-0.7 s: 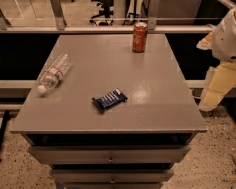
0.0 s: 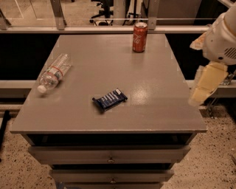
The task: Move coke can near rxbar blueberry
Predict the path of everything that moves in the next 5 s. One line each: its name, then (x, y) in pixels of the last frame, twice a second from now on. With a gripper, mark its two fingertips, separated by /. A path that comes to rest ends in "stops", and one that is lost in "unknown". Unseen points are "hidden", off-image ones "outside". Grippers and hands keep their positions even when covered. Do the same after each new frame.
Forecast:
red coke can: (140, 37) (140, 37) (140, 37) (140, 37) (140, 37) (140, 37) (140, 37) (135, 38) (136, 38) (139, 39) (143, 55)
robot gripper with yellow fingers: (193, 103)/(191, 46) (166, 85)/(174, 39) (143, 66)/(156, 30) (138, 58)/(150, 29) (133, 50)/(145, 27) (131, 47)/(140, 27) (129, 43)/(136, 26) (126, 42)/(129, 32) (130, 41)/(131, 34) (133, 44)/(134, 35) (138, 61)/(139, 50)

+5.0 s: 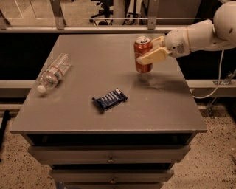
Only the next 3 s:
red coke can: (143, 55) (143, 67) (141, 75) (138, 80) (136, 82) (136, 83) (135, 84)
robot gripper with yellow fingers: (138, 61)/(139, 50) (139, 74)/(139, 61) (139, 82)/(139, 69) (136, 87)/(135, 74) (139, 93)/(134, 73) (144, 98)/(133, 70) (149, 104)/(132, 68)

